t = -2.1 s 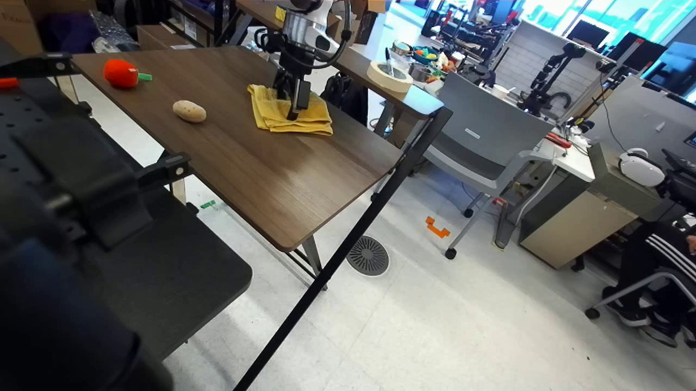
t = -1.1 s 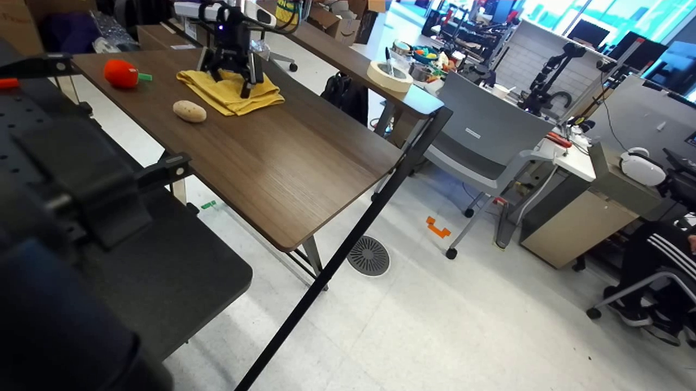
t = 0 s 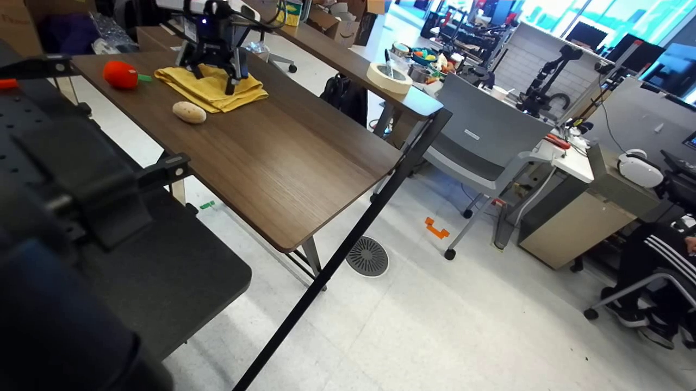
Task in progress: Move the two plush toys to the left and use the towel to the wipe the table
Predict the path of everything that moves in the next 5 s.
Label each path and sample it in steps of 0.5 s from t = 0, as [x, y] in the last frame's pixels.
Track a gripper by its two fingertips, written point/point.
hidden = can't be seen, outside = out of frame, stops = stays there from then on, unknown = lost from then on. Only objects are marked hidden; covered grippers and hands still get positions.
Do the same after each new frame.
yellow towel: [212, 88] [249, 117] [264, 112] [263, 105] [261, 100] [260, 99] [261, 99] [267, 99] [277, 140] [287, 179] [280, 194]
gripper: [230, 97]/[199, 91] [260, 134]/[235, 121] [273, 125]/[250, 112] [276, 105]/[253, 94] [273, 105]/[249, 92] [277, 112]/[251, 94] [277, 112]/[250, 94] [284, 110]/[258, 93] [293, 139]/[266, 122] [305, 201]/[272, 181] [301, 214]/[267, 193]

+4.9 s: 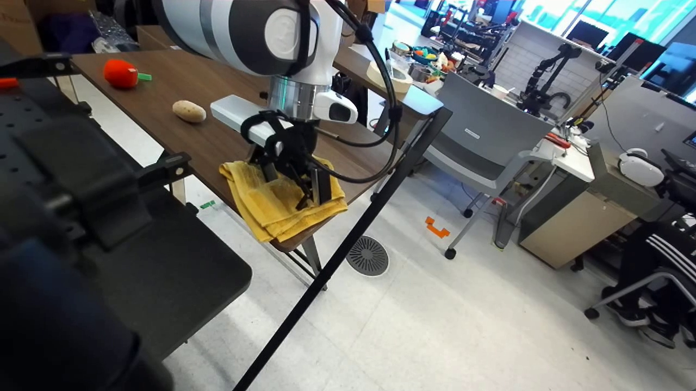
yellow towel: [283, 198] [274, 183] [317, 193] [337, 198] [332, 188] [320, 179] [293, 160] [286, 155] [302, 164] [322, 175] [293, 147]
gripper: [302, 215]/[268, 194] [292, 204]/[258, 182] [325, 209]/[297, 183] [350, 214]/[325, 188] [352, 201]/[321, 182] [328, 175]/[307, 166] [290, 144]/[280, 139] [300, 159]/[276, 141] [305, 164]/[274, 142] [351, 187]/[322, 163] [308, 159]/[280, 140]

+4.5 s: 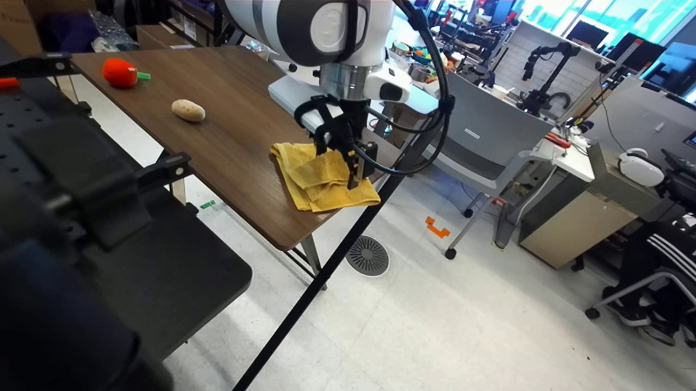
yellow towel: [324, 177] [295, 149] [265, 120] [246, 102] [247, 107] [248, 111] [256, 117] [288, 136] [332, 161] [295, 122] [214, 76]
gripper: [350, 186]/[320, 162] [312, 162]/[284, 143] [255, 103]/[227, 88] [309, 120]/[285, 107] [337, 142]/[314, 126] [285, 117]/[261, 99] [273, 134]/[250, 115] [327, 160]/[307, 141] [363, 184]/[346, 163] [314, 136]/[296, 120] [240, 86]/[217, 75]

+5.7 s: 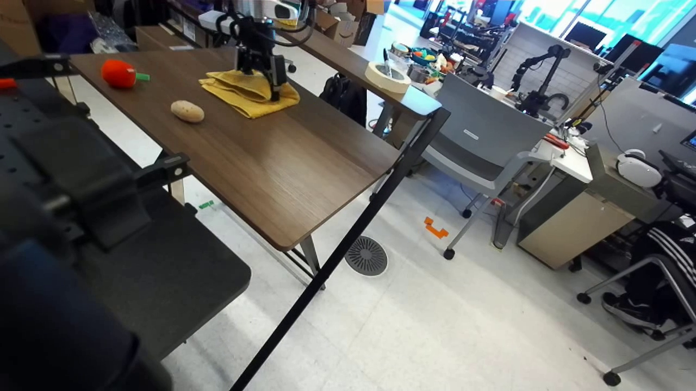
yellow towel: [250, 93] [272, 117] [243, 108] [200, 84] [189, 78] stops
red plush fruit with green stem: [123, 74] [123, 74] [123, 74] [121, 73] [120, 73] [120, 73] [120, 73] [120, 73] [122, 68] [124, 62] [194, 87]
gripper: [276, 100]/[254, 92] [322, 150]/[299, 138] [267, 119]/[241, 107] [225, 86]/[194, 76] [212, 57]/[174, 52] [183, 56]/[137, 42] [171, 69]/[124, 53] [157, 72]/[108, 55] [135, 83]/[97, 69] [134, 74]/[117, 68] [241, 60]/[228, 54]

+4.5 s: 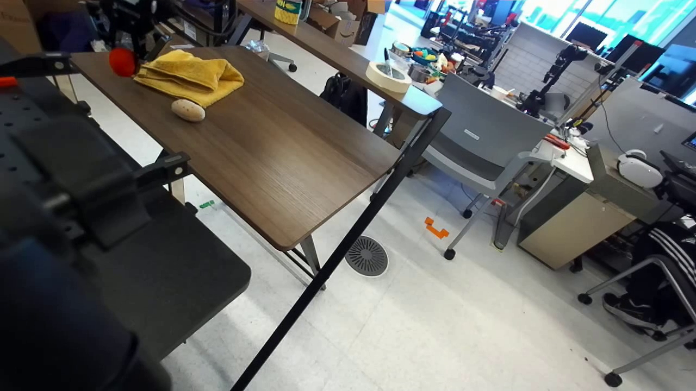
red plush fruit with green stem: [124, 62] [199, 88] [273, 115] [331, 137] [325, 142] stops
beige plush potato: [189, 111] [189, 111] [189, 111] [189, 111] [189, 111] [189, 111] [189, 111] [181, 108] [177, 104] stops
gripper: [136, 73]/[120, 66] [251, 61]/[238, 56] [351, 104]/[340, 98] [334, 154]/[327, 148] [334, 149]/[322, 138] [307, 114]/[281, 97] [234, 114]/[197, 95] [199, 119]/[158, 103] [180, 114]/[163, 108] [174, 103]/[174, 103] [201, 97]/[174, 90]

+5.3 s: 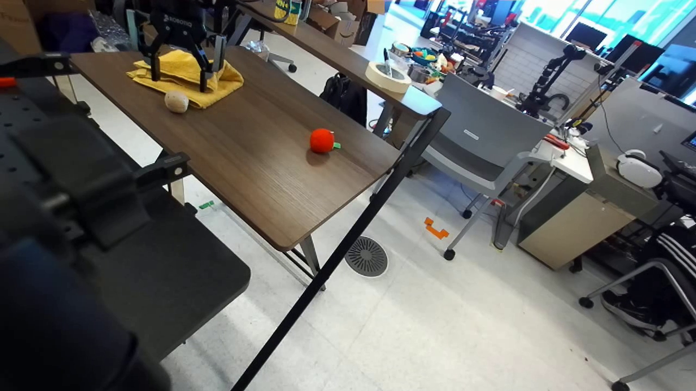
beige plush potato: [176, 101] [177, 101] [185, 102] [199, 102] [226, 100] [269, 118] [286, 160] [290, 172] stops
gripper: [203, 90]/[161, 81] [206, 95]/[158, 87] [211, 113]/[180, 109] [206, 110]/[200, 110] [231, 98]/[226, 98] [293, 136]/[288, 135] [304, 179]/[300, 177] [309, 182]/[301, 177] [313, 166]/[290, 154] [281, 83]/[252, 72] [229, 49]/[198, 30]

